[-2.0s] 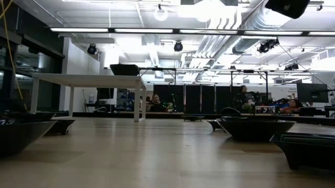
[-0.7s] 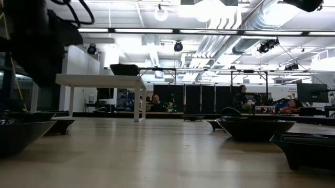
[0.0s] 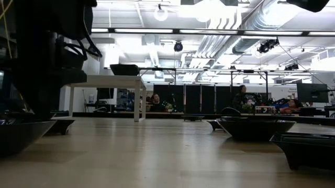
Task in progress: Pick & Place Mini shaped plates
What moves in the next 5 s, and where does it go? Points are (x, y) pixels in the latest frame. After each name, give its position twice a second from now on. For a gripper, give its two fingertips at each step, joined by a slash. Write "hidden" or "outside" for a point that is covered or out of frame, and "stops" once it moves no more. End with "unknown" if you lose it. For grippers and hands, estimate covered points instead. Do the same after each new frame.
small black shaped plate: (29, 119) (29, 119) (29, 119) (28, 119) (41, 95) (91, 33) (101, 38) (98, 48) (85, 53) (82, 69) (81, 69)
robot's left gripper: (39, 110)/(45, 113) (31, 116)/(36, 120) (25, 116)/(30, 120) (27, 118)/(27, 118) (44, 91)/(44, 91) (90, 29)/(90, 29) (100, 36)/(100, 36) (95, 46)/(95, 46) (84, 52)/(84, 52) (81, 68)/(81, 68) (81, 68)/(81, 68)
robot's right gripper: outside outside outside outside outside outside outside/(273, 6) outside/(252, 15) (238, 6)/(241, 24) (230, 10)/(235, 27) (231, 10)/(235, 27)

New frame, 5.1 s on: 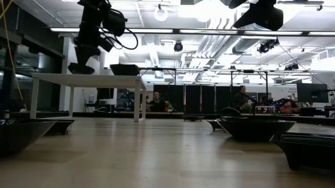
small black shaped plate: (81, 69) (80, 72) (78, 74) stops
robot's left gripper: (80, 68)/(80, 68) (83, 69)/(83, 69) (76, 77)/(76, 77) (76, 76)/(77, 78) (80, 69)/(81, 71) (85, 56)/(86, 58) (98, 45)/(99, 46) (107, 30)/(108, 30) outside outside outside
robot's right gripper: (231, 10)/(235, 27) (232, 9)/(236, 26) (232, 8)/(236, 26) (232, 8)/(236, 26) (232, 8)/(236, 26) (232, 8)/(236, 26) (250, 24)/(254, 39) (292, 35)/(294, 48) outside outside outside

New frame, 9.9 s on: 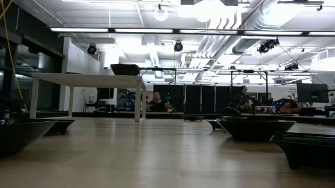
robot's left gripper: outside outside outside outside outside outside outside outside outside outside (159, 5)/(159, 5)

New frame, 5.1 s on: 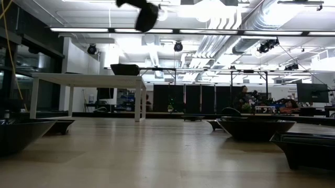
small black shaped plate: (147, 18) (121, 30) (94, 43) (78, 53) (78, 61) (78, 66) (78, 69) (77, 70) (76, 73) stops
robot's left gripper: (148, 13)/(148, 13) (99, 41)/(99, 41) (87, 45)/(87, 45) (88, 52)/(88, 52) (87, 61)/(87, 61) (85, 67)/(85, 67) (86, 69)/(86, 69) (86, 72)/(86, 72) (85, 71)/(87, 73) (85, 72)/(88, 74) (88, 66)/(92, 68)

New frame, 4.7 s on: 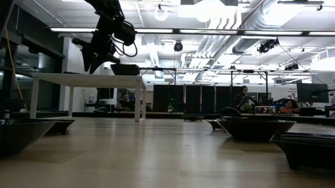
robot's left gripper: (86, 70)/(90, 72) (91, 64)/(95, 66) (97, 60)/(101, 61) (103, 56)/(107, 58) (117, 42)/(120, 43) (137, 17)/(139, 16) outside outside stops
robot's right gripper: outside outside outside outside outside outside (215, 11)/(217, 22) (212, 53)/(216, 60) (232, 101)/(237, 101) (232, 107)/(236, 107) (230, 108)/(236, 107)

